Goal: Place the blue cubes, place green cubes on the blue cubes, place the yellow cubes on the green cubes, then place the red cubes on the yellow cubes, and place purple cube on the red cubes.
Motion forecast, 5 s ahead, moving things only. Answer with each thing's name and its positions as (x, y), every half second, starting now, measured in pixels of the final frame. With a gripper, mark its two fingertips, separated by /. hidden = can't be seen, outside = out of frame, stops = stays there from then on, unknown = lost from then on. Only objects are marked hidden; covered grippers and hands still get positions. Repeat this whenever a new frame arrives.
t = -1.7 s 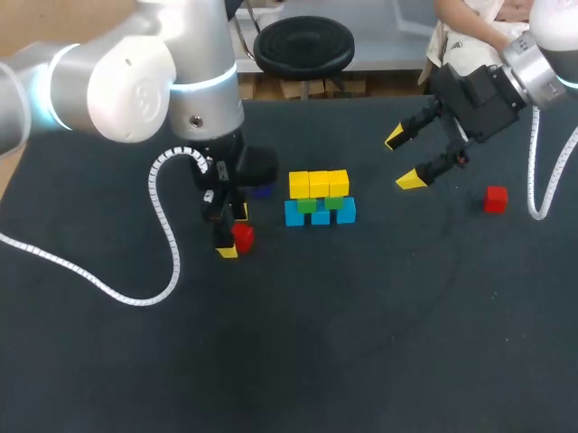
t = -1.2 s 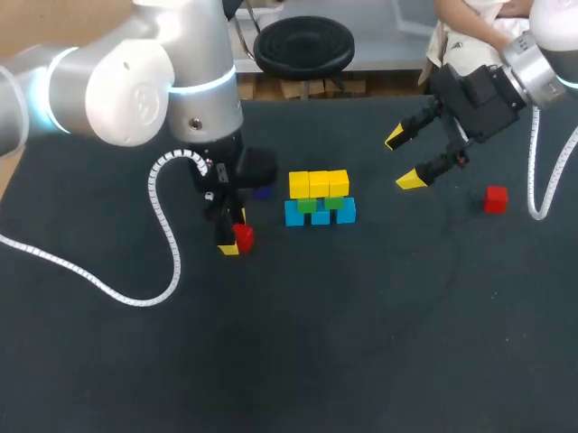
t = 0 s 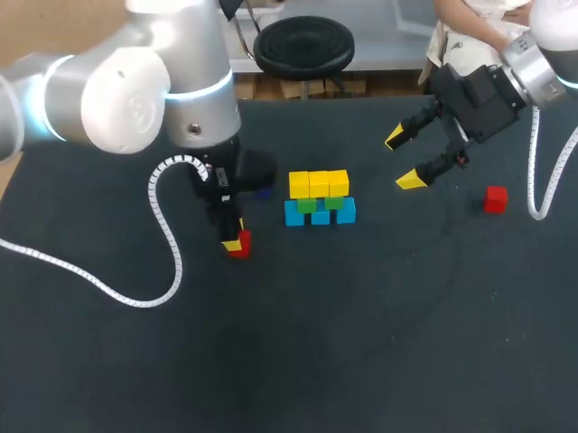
red cube: (239, 244) (232, 225) (227, 206) (230, 192) (232, 190) (246, 187) (280, 178) (300, 171) (302, 167) (301, 168) (304, 174)
robot's left gripper: (236, 235)/(234, 247) (217, 221)/(217, 233) (218, 195)/(219, 209) (225, 181)/(227, 195) (225, 180)/(226, 195) (233, 173)/(236, 188) (276, 158)/(279, 173) (292, 158)/(296, 172) (296, 155)/(298, 169) (302, 158)/(305, 170) (294, 168)/(297, 179)

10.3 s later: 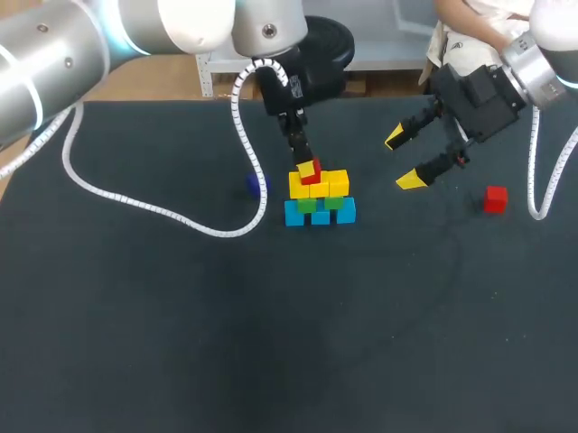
robot's left gripper: (304, 163)/(306, 173) (304, 164)/(307, 173) (303, 157)/(307, 173) (305, 155)/(308, 169) (307, 140)/(312, 170) (299, 123)/(304, 160) (303, 129)/(310, 171) (305, 135)/(312, 180) (282, 137)/(285, 179) stops
robot's right gripper: (400, 183)/(390, 147) (400, 183)/(390, 147) (400, 183)/(390, 147) (400, 183)/(390, 147) (400, 183)/(390, 147) (400, 183)/(390, 147) (400, 183)/(390, 147) (400, 183)/(390, 147) (400, 183)/(390, 147) (400, 183)/(390, 147) (440, 182)/(433, 148)

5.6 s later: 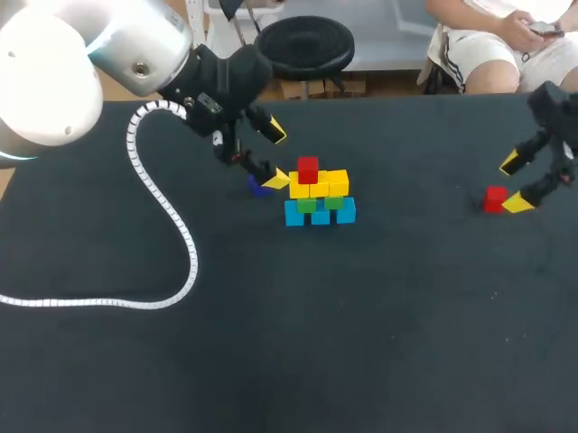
robot's right gripper: (507, 207)/(505, 173) (512, 211)/(511, 175) (530, 203)/(528, 167) (548, 219)/(539, 180) (527, 220)/(522, 182) (513, 221)/(506, 184) (514, 219)/(505, 183) (506, 221)/(497, 184) (504, 220)/(496, 186) (498, 210)/(495, 198) (498, 213)/(496, 202)

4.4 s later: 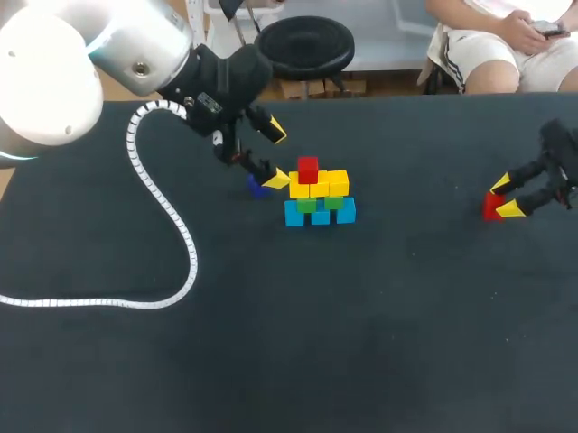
red cube: (494, 207) (495, 210) (489, 210) (483, 194) (474, 187) (465, 180) (427, 157) (388, 146) (365, 153) (346, 157) (348, 158)
robot's right gripper: (499, 212)/(494, 194) (499, 212)/(496, 200) (492, 211)/(489, 199) (487, 194)/(483, 181) (484, 191)/(481, 177) (485, 191)/(481, 177) (428, 154)/(422, 138) (395, 146)/(389, 131) (369, 154)/(363, 140) (349, 159)/(344, 145) (351, 160)/(346, 145)

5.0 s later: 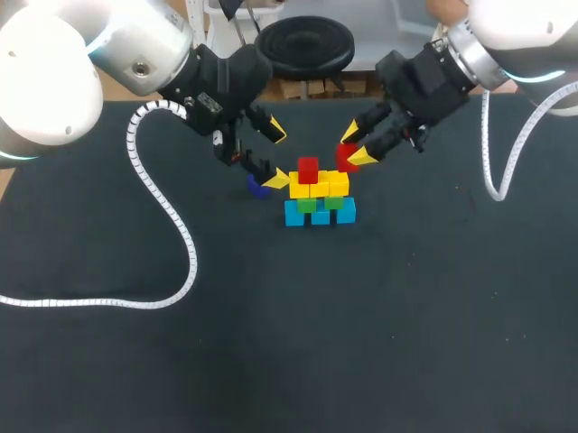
red cube: (348, 158) (333, 162) (334, 166) (335, 167) (331, 167) stops
robot's right gripper: (351, 160)/(346, 145) (337, 164)/(332, 150) (340, 169)/(336, 156) (338, 167)/(334, 154) (333, 168)/(329, 155) (331, 167)/(327, 155) (331, 168)/(326, 156) (331, 169)/(326, 157) (335, 174)/(324, 141) (347, 166)/(338, 127) (376, 173)/(369, 134)

